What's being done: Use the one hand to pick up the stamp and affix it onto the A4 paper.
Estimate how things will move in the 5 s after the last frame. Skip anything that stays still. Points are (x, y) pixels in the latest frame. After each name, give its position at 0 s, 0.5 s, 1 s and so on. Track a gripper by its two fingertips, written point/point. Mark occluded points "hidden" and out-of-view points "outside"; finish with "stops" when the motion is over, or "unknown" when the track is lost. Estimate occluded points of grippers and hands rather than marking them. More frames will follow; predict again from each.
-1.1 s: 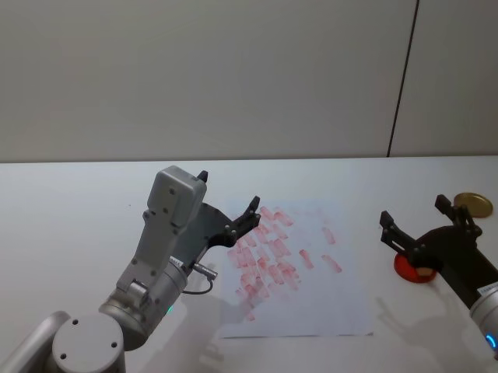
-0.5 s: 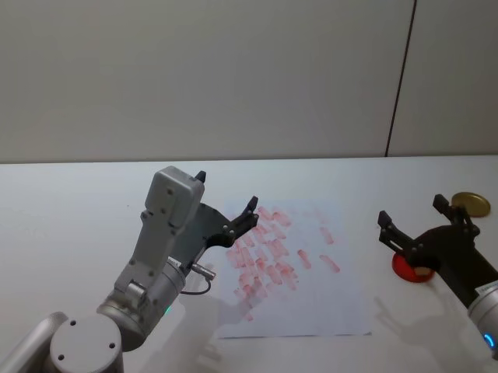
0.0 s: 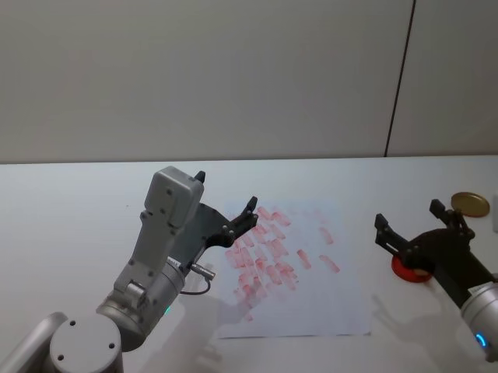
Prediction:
wooden stamp: (421, 259) hidden (421, 259) (421, 259) (421, 259) (419, 259) (418, 261) (407, 244) (378, 219) (348, 229) (334, 243)
round red ink pad: (414, 267) (414, 267) (414, 267) (414, 267) (414, 267) (413, 265) (413, 266) (406, 265) (404, 264) hidden hidden
robot's right gripper: (373, 229)/(423, 214) (372, 238)/(422, 232) (376, 243)/(425, 242) (384, 250)/(427, 250) (401, 256)/(422, 257) (405, 259)/(416, 259) (404, 264)/(415, 264) (395, 243)/(406, 243) (365, 215)/(376, 214) (336, 232)/(346, 230) (324, 246)/(334, 245)

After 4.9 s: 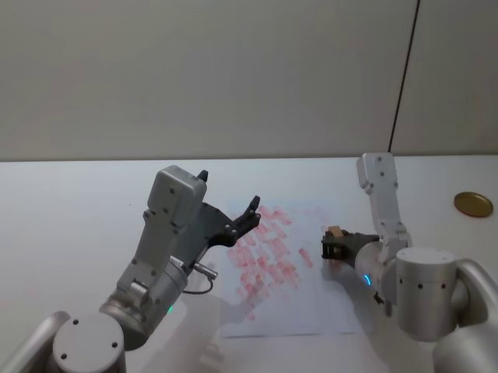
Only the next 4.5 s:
wooden stamp: (335, 242) (330, 246) (330, 244) (331, 242) (342, 186) (374, 177) (405, 206) (416, 230) (409, 243) (407, 252)
robot's right gripper: (325, 245)/(335, 244) (320, 252)/(329, 251) (319, 256)/(329, 255) (320, 243)/(330, 241) (329, 186)/(340, 185) (359, 178)/(371, 177) (394, 209)/(405, 209) (402, 232)/(413, 232) (395, 244)/(405, 244) (388, 249)/(409, 250)

